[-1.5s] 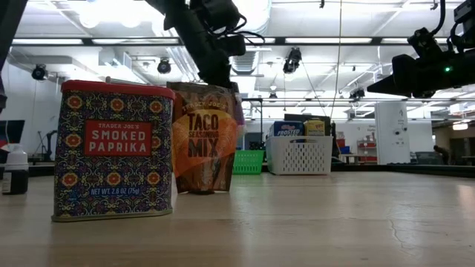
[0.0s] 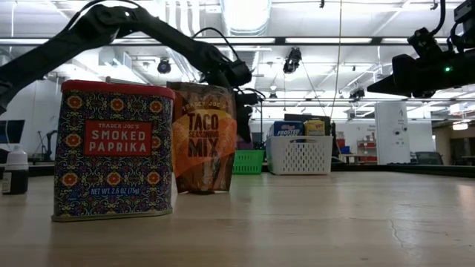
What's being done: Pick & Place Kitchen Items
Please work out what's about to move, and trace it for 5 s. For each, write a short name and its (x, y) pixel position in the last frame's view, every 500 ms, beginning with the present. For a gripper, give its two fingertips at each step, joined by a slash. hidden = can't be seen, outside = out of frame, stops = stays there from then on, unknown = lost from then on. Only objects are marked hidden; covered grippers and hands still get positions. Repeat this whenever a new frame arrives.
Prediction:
robot's left gripper: (244, 127)/(249, 127) (245, 130)/(251, 130) (248, 130)/(254, 130) (248, 132)/(253, 132) (248, 132)/(253, 133) (247, 132)/(253, 133) (247, 129)/(253, 131) (238, 97)/(244, 96) (221, 69)/(224, 63) (211, 55)/(209, 41) (196, 42)/(188, 20)

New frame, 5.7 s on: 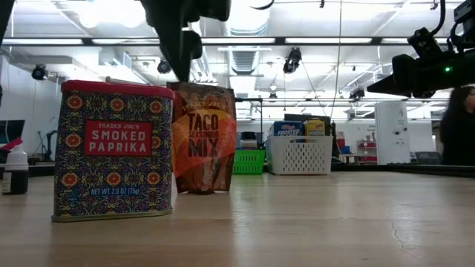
taco seasoning mix pouch: (203, 138) (203, 138) (203, 138) (203, 138) (204, 139) (208, 138) (214, 129) (236, 107) (243, 97) (240, 109) (238, 120)
robot's left gripper: (193, 56)/(187, 26) (217, 63)/(210, 24) (223, 85)/(217, 59) (222, 81)/(219, 65) (221, 78)/(220, 70) (222, 74)/(222, 72) (227, 68)/(227, 67) (242, 62)/(242, 62) (238, 60)/(238, 60) (236, 72)/(236, 72) (238, 103)/(238, 103)

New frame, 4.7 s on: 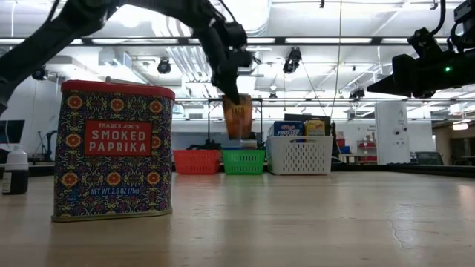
taco seasoning mix pouch: (238, 116) (238, 123) (238, 125) (226, 126) (234, 129) (238, 150) stops
robot's left gripper: (236, 89)/(236, 89) (238, 105)/(238, 105) (236, 96)/(236, 96) (227, 99)/(227, 99) (234, 98)/(234, 98) (240, 120)/(240, 120) (236, 126)/(236, 126) (236, 125)/(240, 123) (240, 113)/(248, 108) (233, 87)/(241, 81) (234, 41)/(239, 32)

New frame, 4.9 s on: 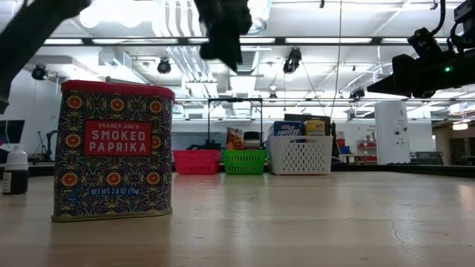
robot's left gripper: (233, 56)/(237, 48) outside outside outside (144, 1)/outside (141, 25)/outside (139, 42)/outside (147, 26)/outside (159, 55)/outside (151, 105)/(135, 60) (154, 125)/(120, 101)

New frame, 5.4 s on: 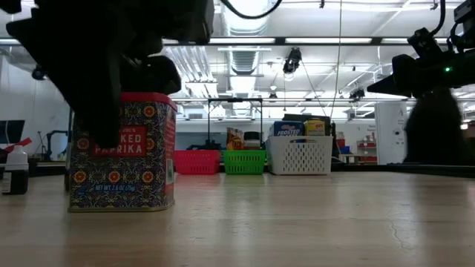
smoked paprika tin: (123, 152) (124, 152) (125, 152) (128, 152) (128, 152) (128, 152) (128, 152) (128, 152) (128, 152) (175, 129) (219, 110)
robot's left gripper: (170, 105)/(140, 71) (178, 104)/(153, 73) (176, 112)/(150, 85) (173, 110)/(154, 90) (171, 105)/(151, 84) (170, 105)/(150, 83) (170, 105)/(150, 83) (169, 105)/(152, 84) (169, 105)/(152, 85) (189, 88)/(178, 67) (239, 78)/(238, 65)

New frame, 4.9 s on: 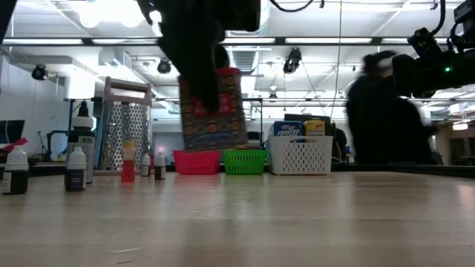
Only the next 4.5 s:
smoked paprika tin: (213, 111) (242, 107) (242, 119) (241, 132) (242, 144) (244, 155) stops
robot's left gripper: (234, 76)/(232, 61) (251, 82)/(253, 76) (247, 83)/(249, 81) (244, 105)/(245, 106) (247, 130)/(247, 131) (249, 134)/(249, 136) (248, 132)/(247, 135) (246, 130)/(246, 132) (241, 125)/(241, 131) (243, 90)/(244, 87)

